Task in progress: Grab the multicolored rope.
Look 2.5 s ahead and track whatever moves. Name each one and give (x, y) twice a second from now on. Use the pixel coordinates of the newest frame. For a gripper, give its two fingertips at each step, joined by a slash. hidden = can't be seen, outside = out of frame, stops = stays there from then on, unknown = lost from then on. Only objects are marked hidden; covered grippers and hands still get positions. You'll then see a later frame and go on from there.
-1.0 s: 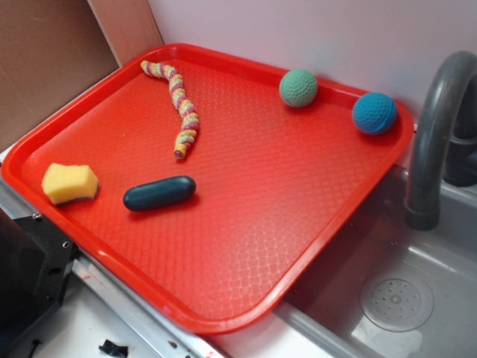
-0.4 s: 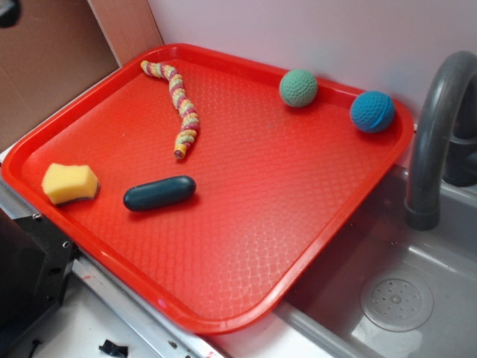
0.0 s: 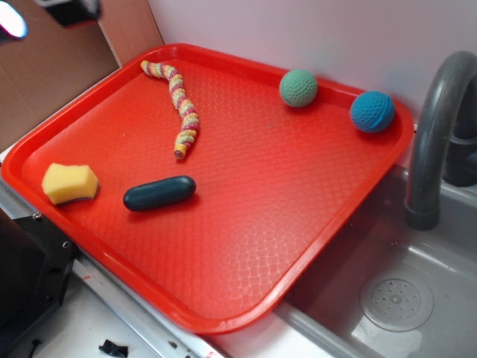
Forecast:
multicolored rope: (181, 103) (181, 103) (181, 103) (180, 103) (171, 102) (136, 69)
robot's right gripper: (26, 31)/(86, 18) (106, 72)/(160, 53) (155, 101)/(203, 88) (174, 107)/(210, 96) (174, 104)/(194, 100) (142, 46)/(163, 43)

